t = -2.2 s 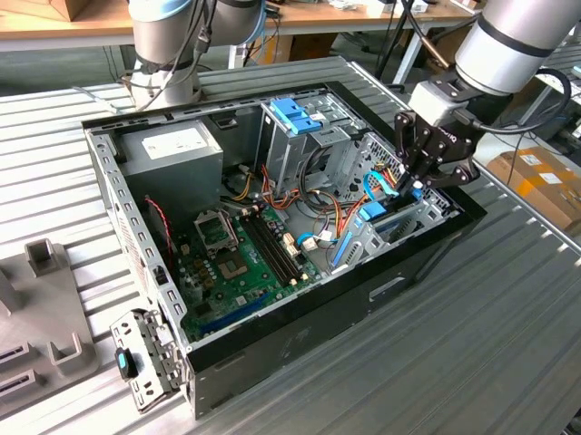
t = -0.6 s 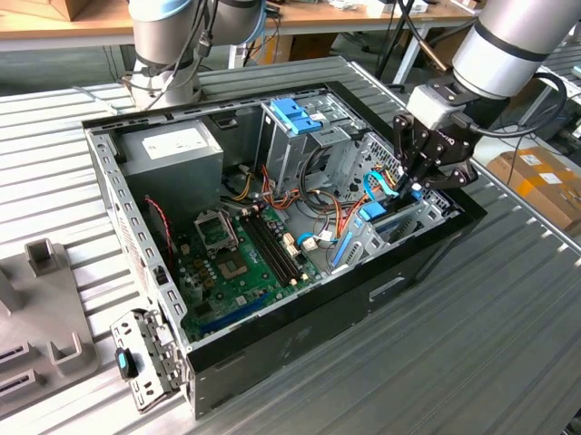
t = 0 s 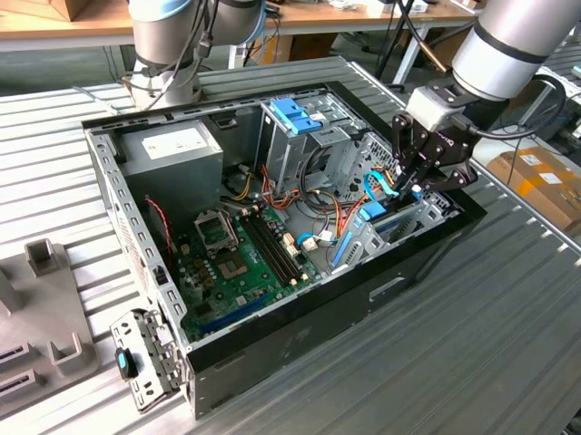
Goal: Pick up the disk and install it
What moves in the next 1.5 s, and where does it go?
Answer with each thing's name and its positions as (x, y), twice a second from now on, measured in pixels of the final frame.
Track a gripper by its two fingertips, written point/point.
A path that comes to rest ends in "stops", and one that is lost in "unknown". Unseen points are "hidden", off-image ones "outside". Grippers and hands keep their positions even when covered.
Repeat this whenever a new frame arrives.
gripper: (400, 189)/(407, 195) (403, 184)/(410, 190) (408, 176)/(415, 182) (409, 175)/(415, 182)

